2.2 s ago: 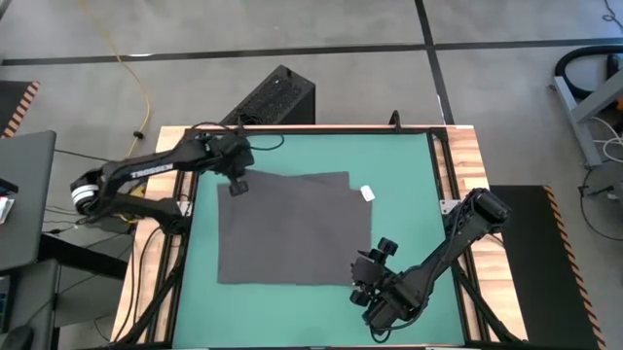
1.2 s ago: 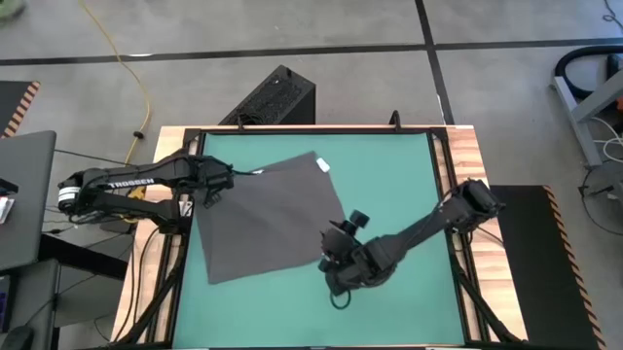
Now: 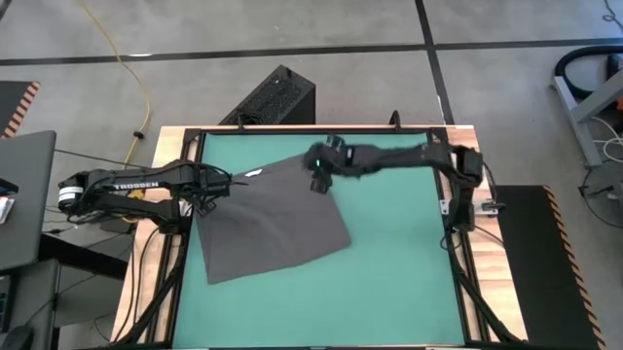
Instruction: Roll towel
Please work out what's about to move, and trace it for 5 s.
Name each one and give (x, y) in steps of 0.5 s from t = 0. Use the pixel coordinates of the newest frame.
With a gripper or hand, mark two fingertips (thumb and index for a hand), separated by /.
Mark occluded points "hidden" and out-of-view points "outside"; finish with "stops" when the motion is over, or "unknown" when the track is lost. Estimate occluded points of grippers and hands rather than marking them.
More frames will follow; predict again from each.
black camera: hidden hidden (307, 338) (309, 336) (310, 336) (311, 339) (321, 335) (317, 336) (317, 337) (320, 338) (322, 339)
human hand: outside outside (321, 348)/(324, 338) (322, 347)/(326, 335) (323, 348)/(327, 337) (324, 348)/(330, 342) (335, 348)/(340, 340) (333, 348)/(338, 342) outside outside outside
robot's right gripper: (311, 173)/(315, 161) (297, 168)/(295, 156) (304, 166)/(302, 155) (306, 168)/(304, 157) (305, 168)/(303, 157) (308, 170)/(306, 162) (310, 165)/(310, 160) (316, 162)/(315, 160) (302, 155)/(302, 152) (306, 157)/(306, 157) (313, 169)/(313, 169)

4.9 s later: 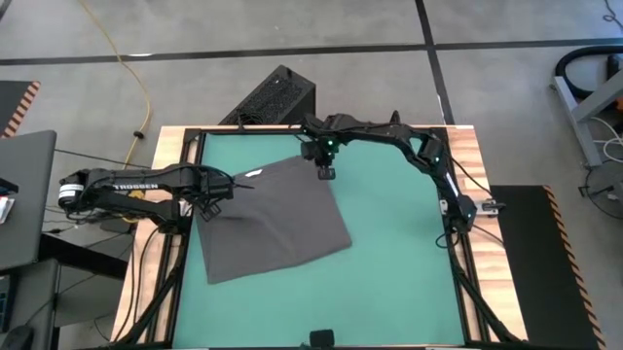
gray towel: (271, 219) (271, 219) (273, 224) (285, 241) (295, 251) (300, 254) stops
robot's left gripper: (200, 194)/(200, 194) (200, 195)/(200, 195) (210, 200)/(210, 200) (223, 210)/(223, 210) (235, 215)/(235, 215) stops
robot's right gripper: (315, 166)/(315, 166) (310, 198)/(310, 198) (323, 221)/(323, 221) (342, 253)/(342, 253) (353, 262)/(354, 259) (346, 210)/(349, 196) (350, 209)/(350, 197) (348, 213)/(348, 201) (350, 213)/(350, 207) (352, 209)/(352, 208) (346, 197)/(346, 197)

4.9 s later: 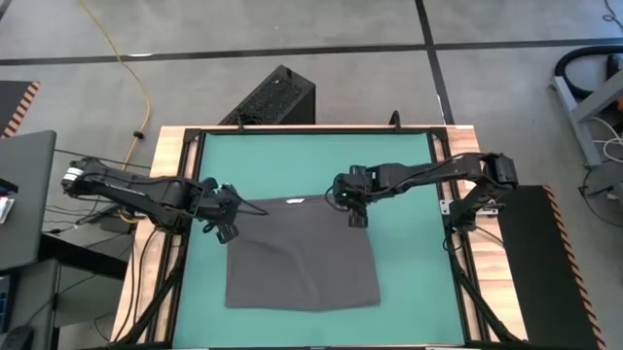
robot's left gripper: (235, 212)/(235, 212) (208, 215)/(208, 215) (220, 216)/(220, 216) (219, 204)/(219, 204) (229, 213)/(229, 213) (239, 249)/(239, 249) (239, 280)/(239, 280) (238, 295)/(238, 295) (234, 290)/(241, 294) (233, 292)/(241, 296) (237, 296)/(242, 298)
robot's right gripper: (346, 201)/(346, 201) (342, 191)/(342, 190) (350, 190)/(350, 190) (347, 188)/(347, 186) (341, 186)/(342, 179) (336, 170)/(339, 158) (341, 190)/(343, 177) (342, 199)/(343, 186) stops

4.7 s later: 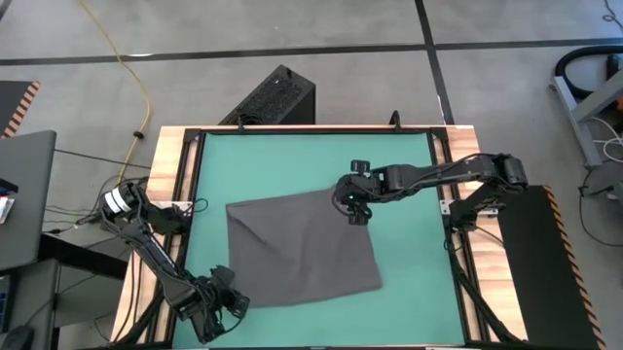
robot's left gripper: (235, 295)/(243, 299) (241, 295)/(242, 295) (241, 297)/(241, 297) (238, 297)/(238, 297) (228, 307)/(228, 307) (231, 303)/(233, 305) (236, 277)/(245, 284) (223, 233)/(234, 235) (225, 224)/(234, 224) (233, 221)/(242, 221) (238, 218)/(239, 218)
robot's right gripper: (343, 201)/(344, 187) (343, 201)/(344, 188) (320, 214)/(320, 207) (316, 210)/(316, 210) stops

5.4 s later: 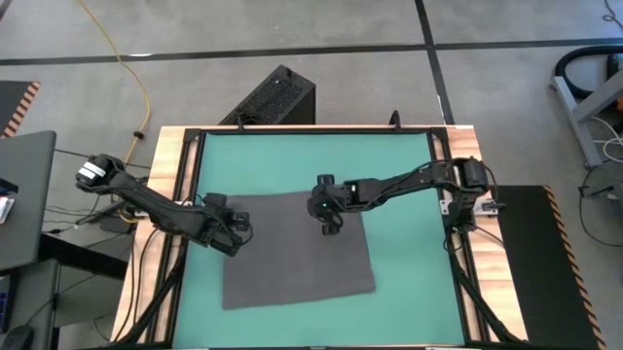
gray towel: (296, 247) (296, 247) (296, 247) (297, 247) (297, 247) (300, 247) (303, 247) (306, 247) stops
robot's left gripper: (233, 210)/(233, 210) (234, 214)/(235, 215) (220, 215)/(227, 218) (264, 226)/(269, 232) (259, 243)/(264, 248) (265, 240)/(270, 246) (275, 249)/(279, 256) (280, 257)/(283, 264) (295, 278)/(297, 287) (302, 284)/(303, 293) (305, 289)/(306, 298)
robot's right gripper: (312, 207)/(312, 206) (315, 208)/(315, 207) (328, 197)/(328, 196) (325, 217)/(325, 216) (341, 222)/(341, 221) (343, 221)/(344, 220) (356, 259)/(357, 258) (365, 271)/(365, 271) (363, 312)/(363, 293) (371, 307)/(371, 288) (377, 298)/(378, 281)

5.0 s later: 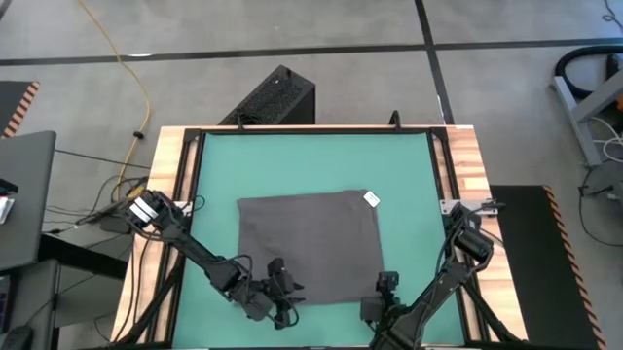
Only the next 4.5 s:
gray towel: (309, 249) (309, 249) (309, 249) (308, 249) (300, 247) (295, 246) (293, 246) (290, 247) (279, 252) (273, 255)
robot's left gripper: (305, 289)/(306, 298) (304, 300)/(304, 302) (310, 299)/(310, 299) (310, 301)/(310, 301) (310, 301)/(310, 301) (294, 297)/(294, 297) (266, 296)/(266, 296) (262, 300)/(262, 300) (262, 299)/(262, 299) (268, 314)/(268, 314)
robot's right gripper: (377, 298)/(378, 281) (378, 291)/(378, 290) (376, 289)/(376, 288) (374, 282)/(374, 282) (328, 269)/(327, 268) (313, 267)/(313, 266) (303, 262)/(303, 262) (286, 262)/(286, 261) (260, 272)/(260, 271) (260, 269)/(260, 268)

